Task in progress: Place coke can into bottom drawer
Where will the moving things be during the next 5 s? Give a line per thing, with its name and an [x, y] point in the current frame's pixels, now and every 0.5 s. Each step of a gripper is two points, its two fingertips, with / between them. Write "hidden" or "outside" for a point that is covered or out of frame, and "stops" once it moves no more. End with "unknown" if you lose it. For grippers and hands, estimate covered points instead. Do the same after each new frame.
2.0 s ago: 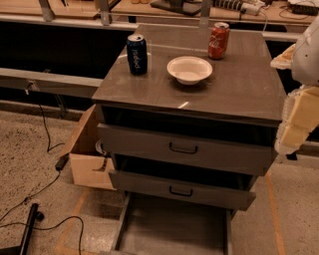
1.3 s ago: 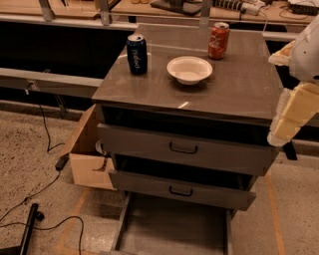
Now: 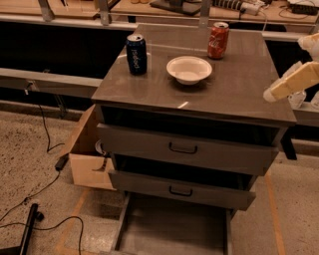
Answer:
robot gripper: [266, 96]/[300, 42] [256, 83]/[294, 39] [244, 73]/[287, 38] [237, 64]/[285, 36] [233, 63]/[281, 35] [225, 63]/[271, 37] [219, 61]/[263, 37] [212, 56]/[253, 38] [207, 52]/[241, 38] [205, 48]/[219, 39] [210, 45]/[219, 37]

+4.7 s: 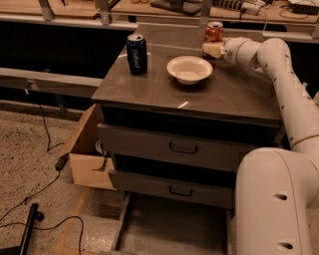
red coke can: [212, 40] [221, 36] [234, 37] [244, 40] [245, 42] [256, 37] [264, 46] [266, 61] [265, 74] [262, 86] [256, 117]
robot gripper: [204, 47]/[213, 39] [213, 44]/[222, 35] [225, 45]/[235, 36] [235, 49]/[245, 39] [236, 51]/[246, 41] [246, 48]/[256, 36] [253, 59]/[264, 46] [255, 76]/[267, 61] [255, 89]/[266, 73] [252, 101]/[263, 84] [246, 133]/[258, 115]

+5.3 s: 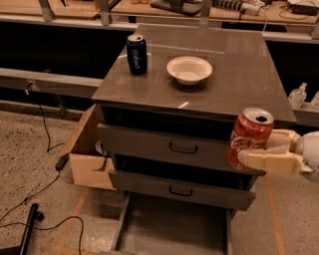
red coke can: [249, 139] [222, 182] [206, 203] [197, 210] [191, 208] [184, 206] [182, 206] [181, 212] [178, 220] [175, 225] [171, 230]
robot gripper: [240, 157]/[252, 136] [215, 201]/[226, 176] [201, 221]/[210, 195] [194, 227]/[202, 201] [187, 224]/[195, 200] [180, 221]/[187, 200] [177, 220]/[185, 199] [176, 226]/[185, 205] [173, 232]/[182, 212] [170, 237]/[178, 217] [168, 242]/[175, 222]

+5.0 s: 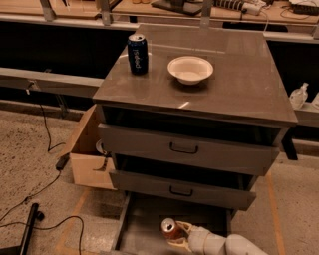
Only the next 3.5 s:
red coke can: [171, 230] [169, 230] [166, 229] [164, 229] [163, 228] [159, 227] [149, 225] [139, 236]
robot gripper: [168, 242]/[175, 222] [165, 241]/[172, 222] [162, 240]/[169, 222] [160, 239]/[167, 222] [159, 238]/[166, 222] [160, 240]/[169, 220] [163, 249]/[178, 215] [173, 245]/[187, 217]

